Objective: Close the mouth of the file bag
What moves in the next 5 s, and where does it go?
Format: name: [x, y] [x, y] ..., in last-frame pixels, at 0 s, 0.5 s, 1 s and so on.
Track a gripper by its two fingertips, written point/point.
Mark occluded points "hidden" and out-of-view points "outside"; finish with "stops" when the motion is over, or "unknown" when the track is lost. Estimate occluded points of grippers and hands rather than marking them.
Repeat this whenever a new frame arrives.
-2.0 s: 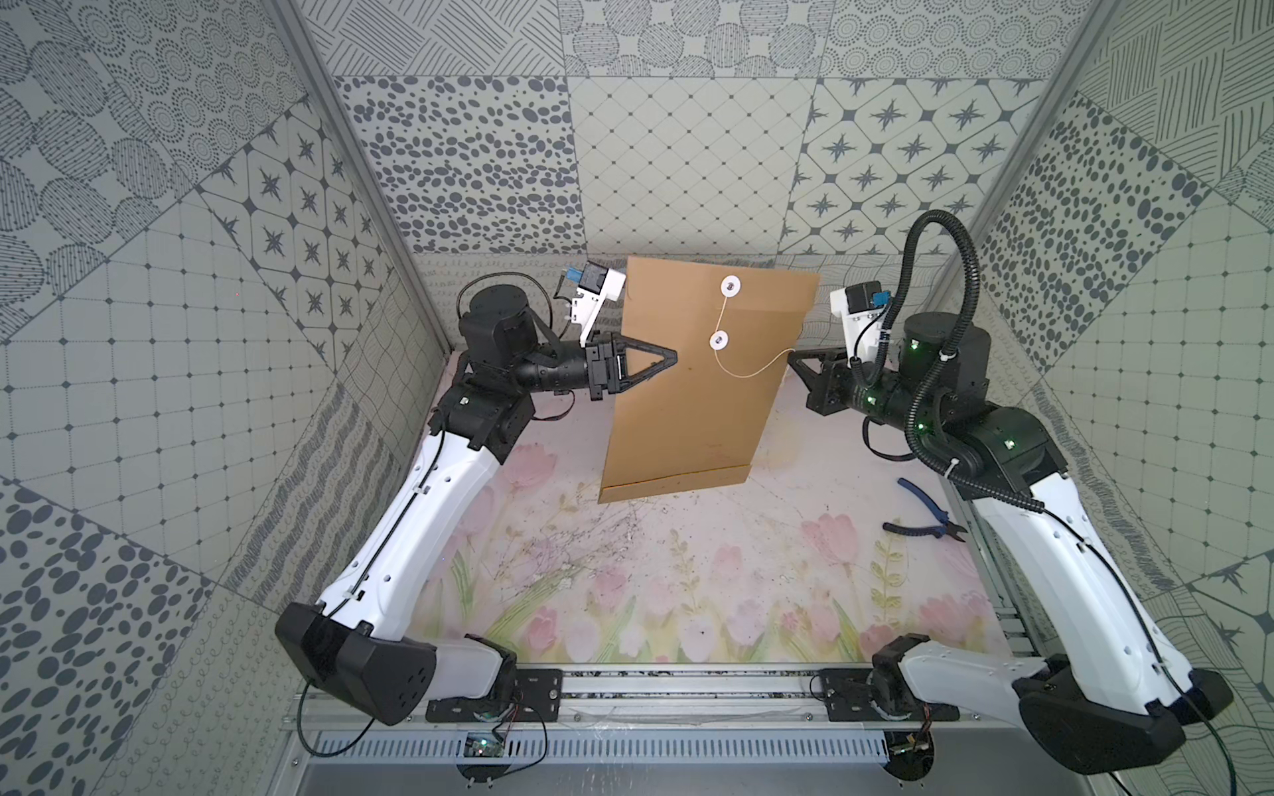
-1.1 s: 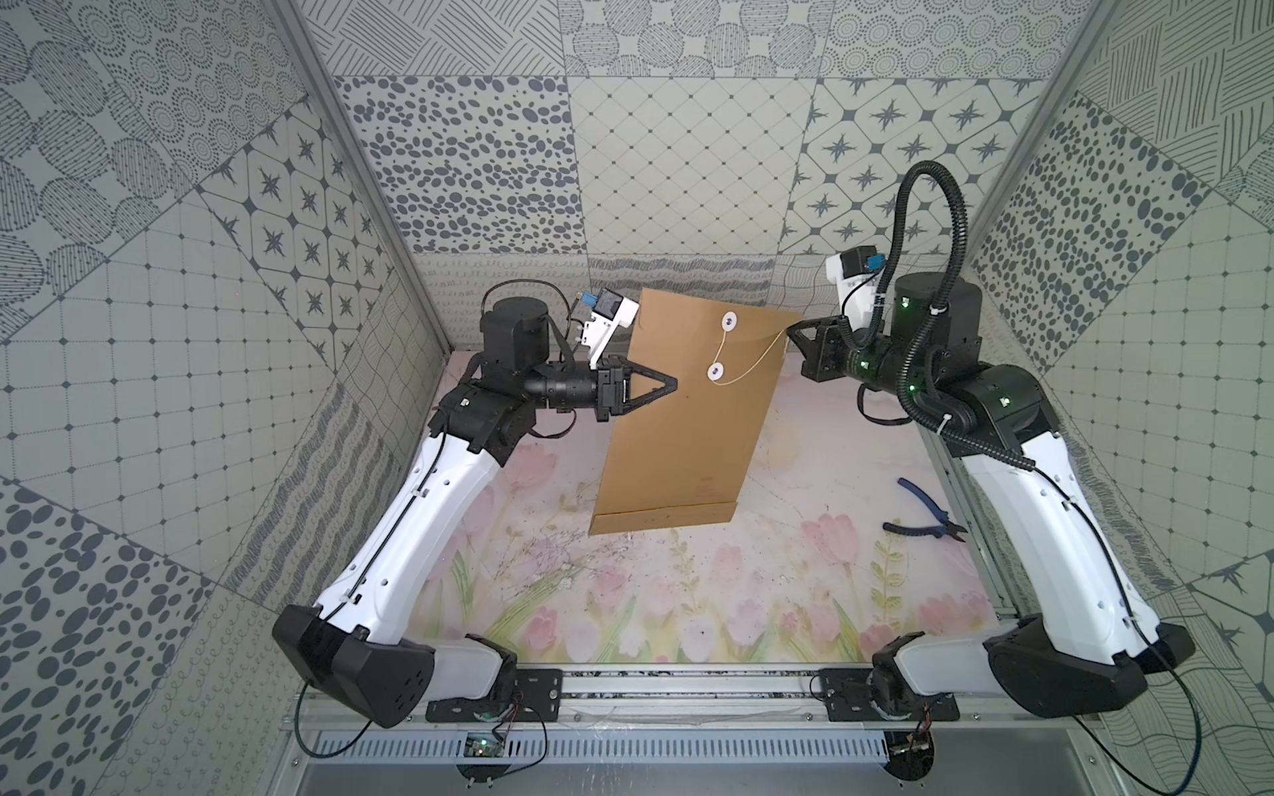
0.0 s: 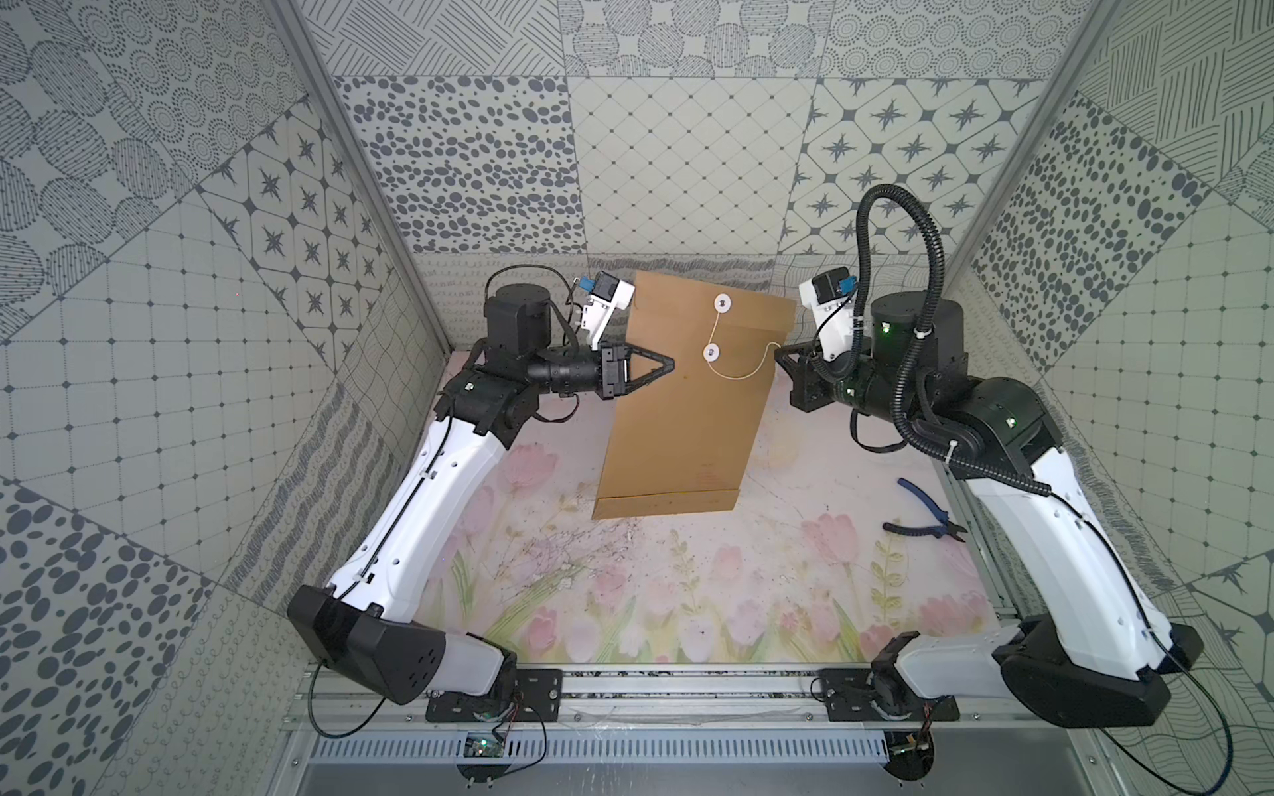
brown paper file bag: [689, 394] [693, 416] [703, 430] [706, 433] [705, 427] [694, 405] [689, 386] [686, 384] [681, 380] stops
robot's left gripper: [672, 365]/[673, 365] [679, 384]/[680, 385] [689, 398]/[689, 398] [694, 401]/[695, 401] [695, 396]/[696, 396] [679, 371]/[679, 371] [668, 349]/[669, 349] [664, 347]/[665, 347] [662, 346]/[662, 346] [654, 341]/[655, 341] [654, 339]/[654, 339]
robot's right gripper: [776, 354]/[778, 353] [769, 323]/[771, 323] [749, 304]/[751, 304] [719, 300]/[720, 299] [671, 327]/[673, 326] [646, 378]/[648, 377] [656, 396]/[657, 395] [675, 409]/[677, 408] [693, 405]/[695, 405] [717, 412]/[718, 412] [729, 406]/[731, 406]

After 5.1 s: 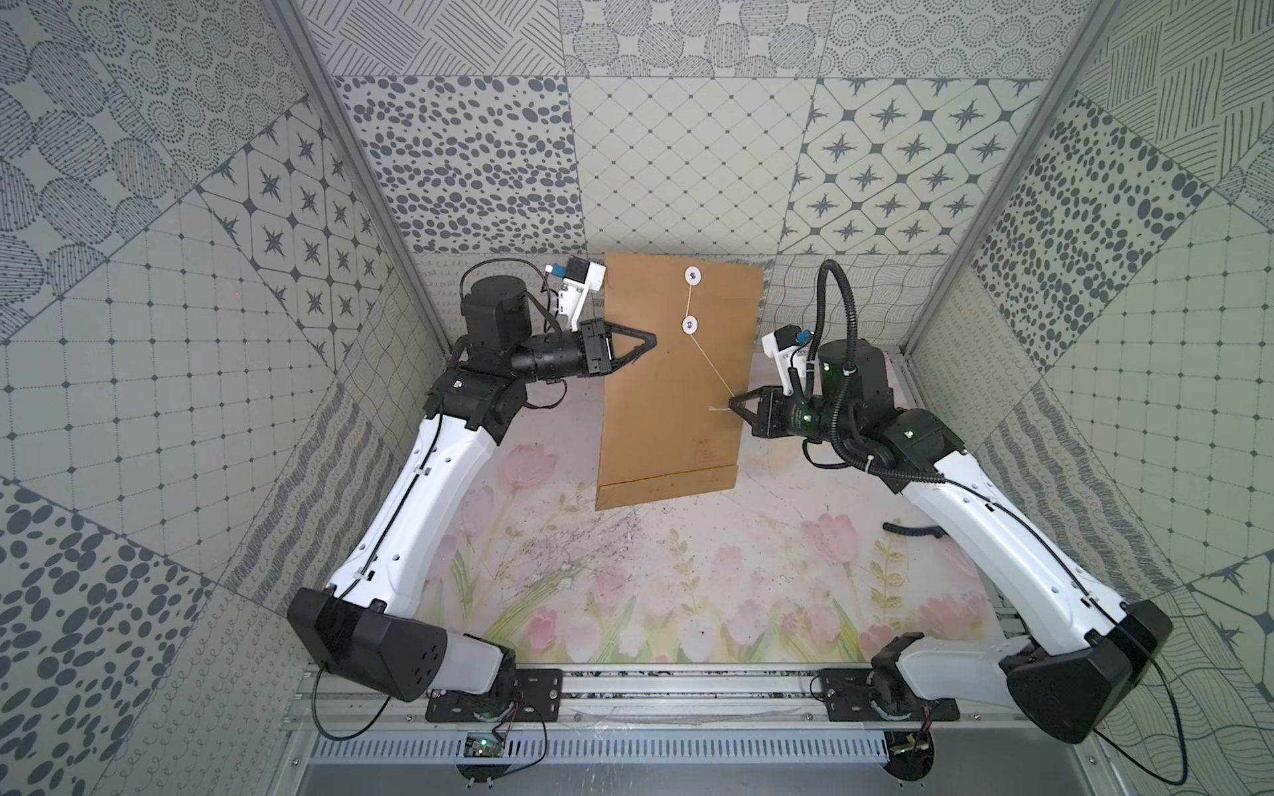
brown paper file bag: [675, 376] [673, 382] [671, 409] [668, 416] [669, 423] [675, 435] [681, 438] [678, 421] [671, 398] [669, 382] [668, 383]
robot's left gripper: [654, 340]/[654, 340] [655, 355]/[656, 355] [659, 379]/[660, 379] [658, 376]/[658, 376] [657, 392]/[658, 392] [664, 407]/[664, 407] [670, 406]/[671, 406] [662, 387]/[662, 386] [649, 358]/[649, 358] [644, 345]/[644, 345] [645, 347]/[646, 347]
robot's right gripper: [732, 403]/[733, 403] [747, 375]/[748, 375] [757, 359]/[759, 359] [745, 376]/[746, 376] [757, 342]/[759, 342] [739, 327]/[741, 327] [673, 336]/[675, 335] [647, 385]/[649, 384] [658, 406]/[660, 405] [696, 412]/[698, 411] [703, 405]/[705, 405]

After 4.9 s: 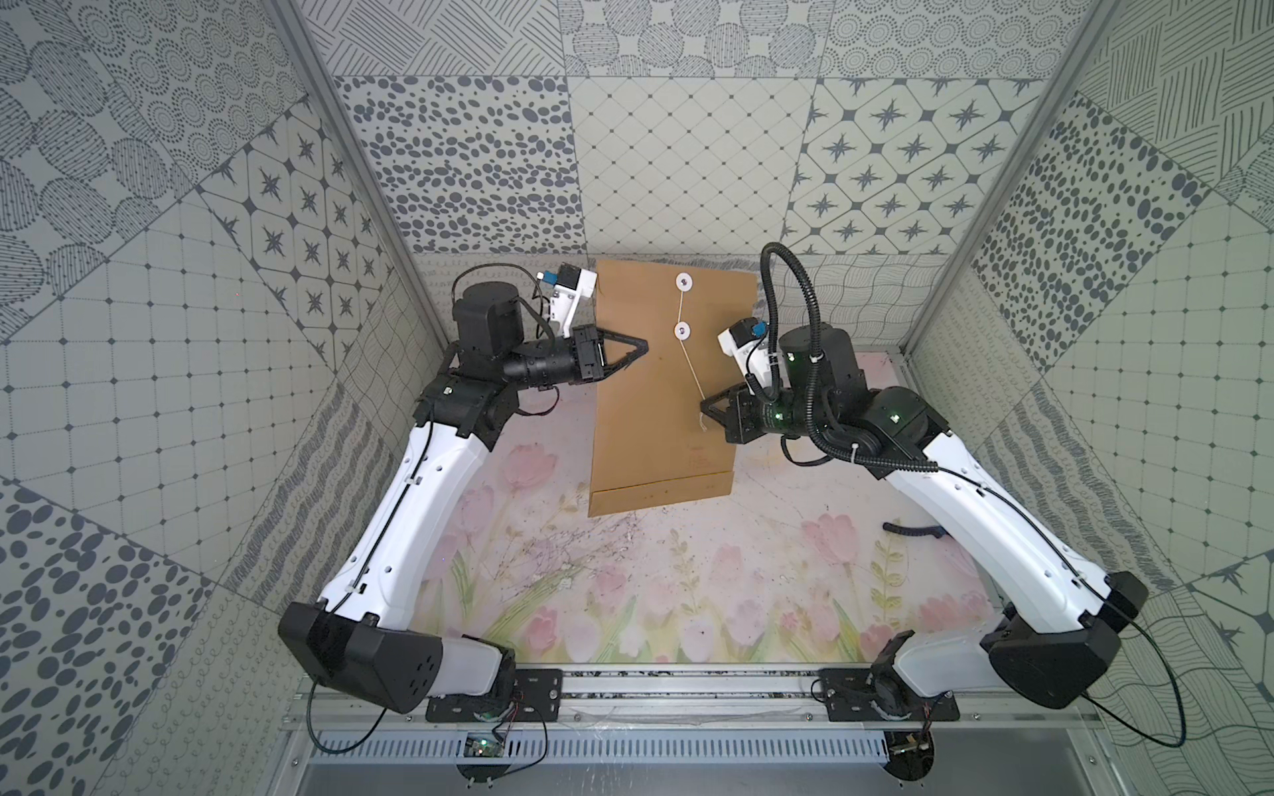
brown paper file bag: [669, 382] [665, 388] [662, 393] [659, 399] [657, 402] [658, 403] [661, 408] [667, 416] [672, 421] [671, 417] [667, 407]
robot's left gripper: [645, 346]/[646, 346] [647, 353]/[647, 353] [646, 359]/[646, 359] [643, 362]/[644, 362] [644, 368]/[645, 368] [644, 368]/[645, 368] [649, 373]/[649, 373] [655, 386]/[656, 386] [662, 390]/[663, 390] [660, 379]/[660, 379] [648, 360]/[649, 360]
robot's right gripper: [702, 407]/[704, 406] [717, 390]/[718, 390] [730, 356]/[732, 356] [726, 351]/[728, 350] [733, 338]/[735, 337] [728, 345]/[730, 344] [740, 338]/[742, 337] [727, 326]/[729, 326] [699, 329]/[701, 328] [659, 380]/[660, 379] [671, 405]/[673, 404]

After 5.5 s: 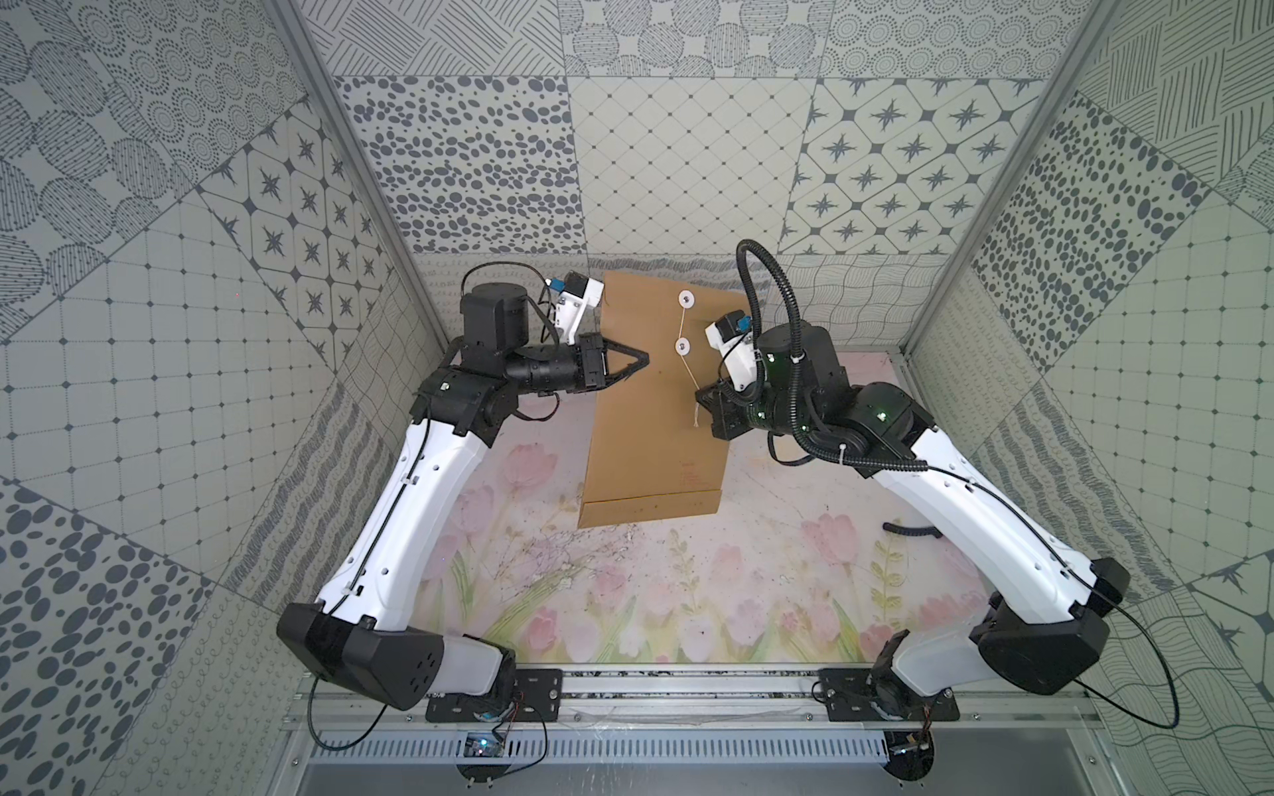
brown paper file bag: [663, 396] [660, 396] [661, 399] [669, 410] [670, 408] [665, 397] [663, 410] [695, 483] [704, 518] stops
robot's left gripper: [646, 358]/[646, 358] [647, 360]/[648, 360] [647, 364]/[647, 364] [660, 377]/[660, 377] [660, 375]/[661, 375] [650, 358]/[650, 358] [647, 373]/[647, 373] [686, 454]/[686, 454] [661, 469]/[676, 458] [596, 447]/[627, 435] [528, 457]/[577, 453]
robot's right gripper: [695, 398]/[697, 397] [699, 392]/[701, 391] [715, 352]/[717, 352] [693, 340]/[695, 339] [663, 379]/[664, 378] [684, 411]/[685, 410] [736, 411]/[759, 407] [757, 410]/[786, 420] [755, 406]/[785, 416] [763, 410]/[800, 418] [822, 428]/[876, 431]

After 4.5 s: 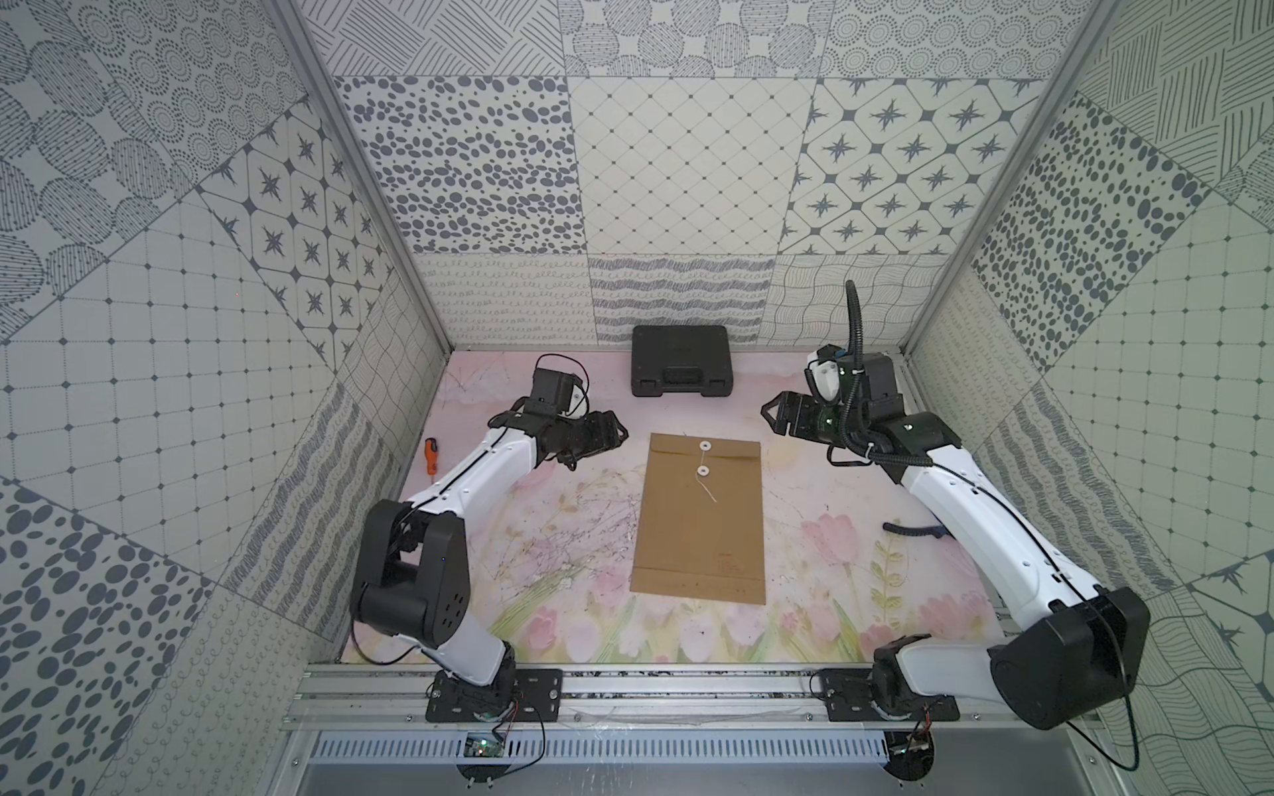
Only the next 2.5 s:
robot's left gripper: [596, 447]/[627, 435] [528, 457]/[577, 453] [484, 485]/[533, 478] [483, 470]/[531, 463] stops
robot's right gripper: [763, 410]/[800, 418] [822, 428]/[876, 431] [812, 448]/[862, 449] stops

